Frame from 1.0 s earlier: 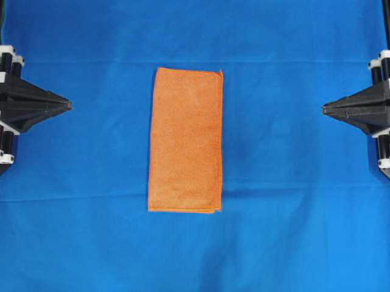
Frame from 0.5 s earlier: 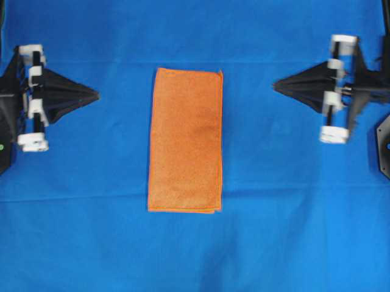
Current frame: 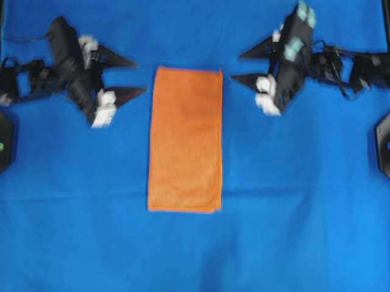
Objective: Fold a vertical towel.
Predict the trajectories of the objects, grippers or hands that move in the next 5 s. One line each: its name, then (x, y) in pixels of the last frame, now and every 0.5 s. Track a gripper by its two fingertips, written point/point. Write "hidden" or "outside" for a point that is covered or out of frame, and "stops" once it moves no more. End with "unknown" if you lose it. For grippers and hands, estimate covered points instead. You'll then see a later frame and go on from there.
orange towel: (186, 141) (186, 141) (186, 141) (187, 139) (189, 123) (189, 105) (189, 106) (189, 118) (190, 130) stops
robot's left gripper: (137, 62)/(147, 92) (151, 58)/(165, 88) (161, 68)/(166, 79) (163, 76)/(165, 81) (163, 47)/(165, 52) (161, 28)/(164, 33) (159, 33)/(162, 37) (156, 87)/(157, 92) (155, 138)/(155, 143) (155, 148)/(155, 154) (156, 149)/(156, 154)
robot's right gripper: (229, 85)/(240, 51) (215, 86)/(226, 57) (215, 86)/(223, 64) (217, 83)/(221, 73) (221, 58)/(225, 48) (220, 39)/(225, 29) (219, 31)/(225, 19) (218, 87)/(221, 74) (223, 140)/(224, 128) (222, 152)/(223, 140) (222, 152)/(223, 140)

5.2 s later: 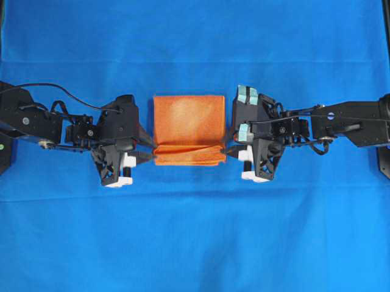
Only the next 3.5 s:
robot's left gripper: (156, 144)/(157, 159) (153, 137)/(153, 166) (127, 120)/(123, 155) (70, 104)/(64, 142) (51, 105)/(47, 140) stops
robot's right gripper: (222, 159)/(224, 134) (223, 173)/(223, 136) (245, 157)/(243, 113) (314, 145)/(310, 98) (336, 139)/(335, 97) stops

